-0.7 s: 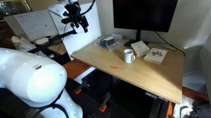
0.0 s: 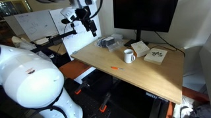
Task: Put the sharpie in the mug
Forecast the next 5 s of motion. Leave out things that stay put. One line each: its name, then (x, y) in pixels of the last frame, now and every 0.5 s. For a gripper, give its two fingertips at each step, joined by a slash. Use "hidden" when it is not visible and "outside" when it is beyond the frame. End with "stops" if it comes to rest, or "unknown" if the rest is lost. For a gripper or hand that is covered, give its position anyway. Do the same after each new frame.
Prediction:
orange and gray sharpie: (118, 68) (118, 68) (118, 68) (118, 68) (118, 68) (118, 68) (118, 64) (118, 55) (119, 49) (120, 43) hidden
gripper: (95, 36)/(89, 31) (110, 52)/(107, 45) (116, 60)/(116, 53) (116, 67)/(117, 61) (116, 70)/(118, 65) (118, 69)/(118, 66) (117, 66)/(118, 65) (118, 55)/(118, 54) (116, 43)/(116, 42) (119, 40)/(120, 39) (121, 43)/(123, 42)

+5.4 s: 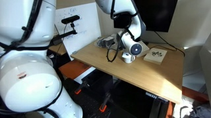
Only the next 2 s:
gripper: (123, 46)/(124, 45) (125, 47)/(128, 46) (124, 49)/(130, 45) (120, 51)/(128, 45) (117, 50)/(125, 44)

